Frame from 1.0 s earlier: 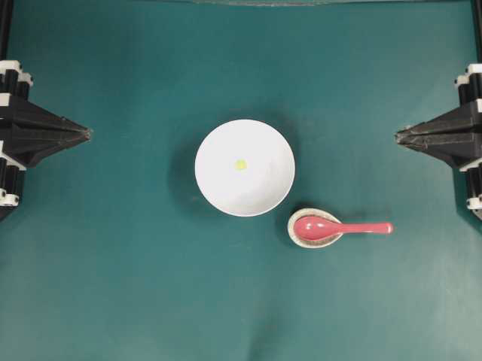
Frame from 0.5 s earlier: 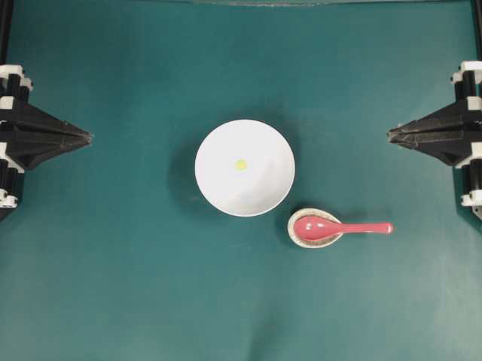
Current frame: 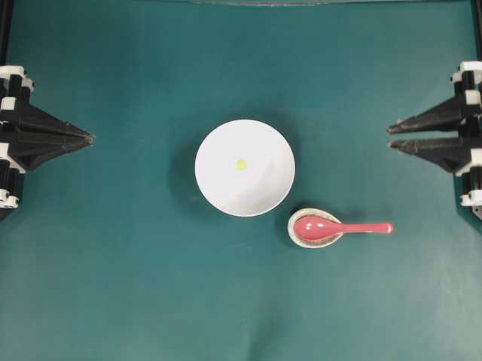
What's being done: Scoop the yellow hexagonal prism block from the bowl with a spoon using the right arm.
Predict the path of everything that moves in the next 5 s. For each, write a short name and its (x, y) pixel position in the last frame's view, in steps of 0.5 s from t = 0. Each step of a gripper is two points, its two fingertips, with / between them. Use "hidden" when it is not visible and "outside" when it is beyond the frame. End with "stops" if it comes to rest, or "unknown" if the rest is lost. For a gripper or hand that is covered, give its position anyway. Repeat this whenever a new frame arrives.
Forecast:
red soup spoon: (343, 228) (343, 228) (343, 228) (343, 228) (343, 228) (343, 228) (342, 228) (342, 227) (329, 213) (309, 192) (289, 170)
robot's right gripper: (398, 159)/(396, 116) (362, 195)/(356, 146) (329, 228)/(324, 184) (336, 243)/(333, 203) (347, 246)/(346, 206) (356, 246)/(354, 206) (357, 250)/(355, 211) (356, 240)/(355, 215) (355, 235)/(354, 209) (323, 206)/(324, 180) (299, 182)/(302, 158)

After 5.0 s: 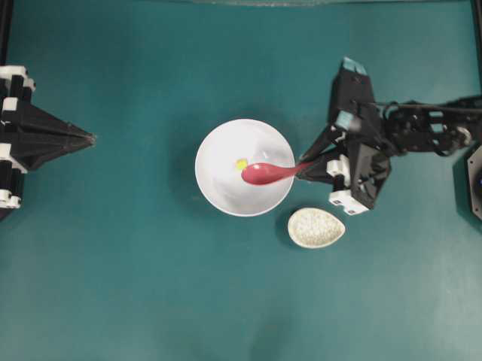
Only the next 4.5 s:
red soup spoon: (289, 170) (281, 169) (284, 171) (273, 168) (264, 159) (259, 153) (255, 150) (255, 144) (267, 139) (283, 130)
yellow hexagonal prism block: (240, 165) (240, 165) (240, 165) (236, 160) (228, 153) (222, 149) (219, 148) (219, 145) (229, 139) (243, 129)
robot's right gripper: (299, 183)/(302, 158) (291, 182)/(294, 159) (292, 184)/(296, 162) (282, 181)/(285, 158) (269, 167)/(273, 144) (264, 162)/(268, 139) (260, 158)/(263, 134) (258, 153)/(262, 129) (273, 152)/(276, 124) (304, 142)/(306, 112)

